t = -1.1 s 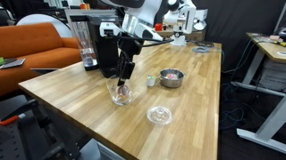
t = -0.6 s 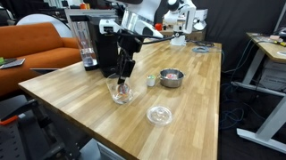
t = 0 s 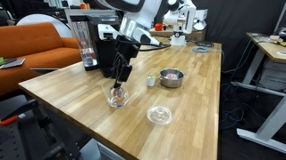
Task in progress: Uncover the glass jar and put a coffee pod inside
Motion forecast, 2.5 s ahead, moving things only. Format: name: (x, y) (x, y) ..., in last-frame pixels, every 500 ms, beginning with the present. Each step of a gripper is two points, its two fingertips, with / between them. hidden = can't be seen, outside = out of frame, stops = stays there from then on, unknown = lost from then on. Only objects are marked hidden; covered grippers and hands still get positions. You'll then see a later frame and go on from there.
gripper: (117, 88)/(114, 79) (119, 88)/(116, 80) (118, 86)/(118, 85) (120, 82)/(120, 82) (116, 78)/(116, 78) (108, 74)/(108, 74)

